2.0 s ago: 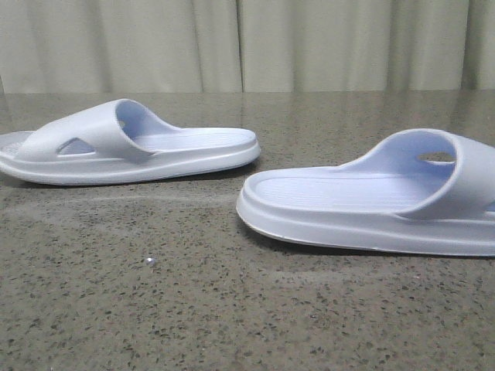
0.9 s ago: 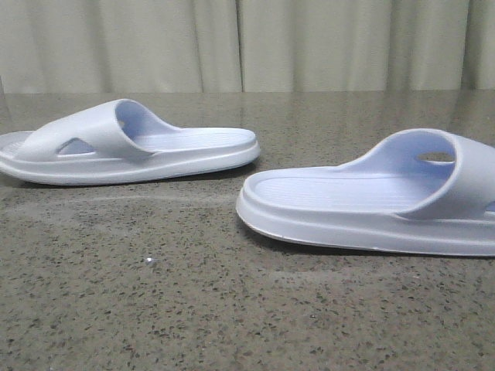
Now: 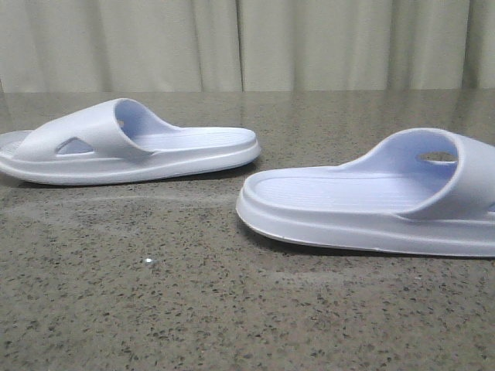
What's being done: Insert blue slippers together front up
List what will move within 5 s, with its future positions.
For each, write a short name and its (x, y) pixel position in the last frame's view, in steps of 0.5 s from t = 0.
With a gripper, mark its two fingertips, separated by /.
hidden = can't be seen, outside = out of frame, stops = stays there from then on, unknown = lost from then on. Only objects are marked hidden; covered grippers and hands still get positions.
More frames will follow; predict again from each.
light blue slipper: (125, 147) (125, 147) (125, 147) (125, 147) (125, 147) (125, 147) (125, 147) (125, 147) (125, 147) (114, 130) (100, 109)
light blue slipper: (398, 199) (398, 199) (398, 199) (398, 199) (394, 199) (388, 198) (385, 197) (386, 196) (387, 194) (383, 153) (378, 104)
left gripper: outside outside outside outside outside outside outside (21, 117)/(0, 170) (35, 126)/(10, 170) outside outside

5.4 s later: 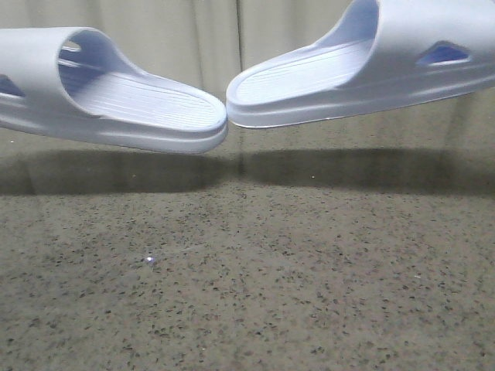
light blue slipper: (89, 93) (105, 86) (122, 80) (127, 88) (126, 100) (127, 88) (122, 112) (121, 133) (123, 141) (124, 145) (124, 145)
light blue slipper: (374, 65) (359, 58) (343, 51) (301, 64) (250, 84) (230, 78) (217, 106) (206, 111) (203, 110) stops
left gripper: outside outside (11, 39)/(2, 68) (22, 41)/(10, 69) (37, 42)/(21, 69) (39, 37)/(23, 64) (26, 68)/(12, 96) (38, 68)/(8, 138) outside outside outside
right gripper: outside outside (475, 15)/(487, 46) (421, 43)/(437, 68) (344, 79)/(365, 97) (320, 77)/(341, 95) (433, 36)/(444, 59) (459, 29)/(467, 53) outside outside outside

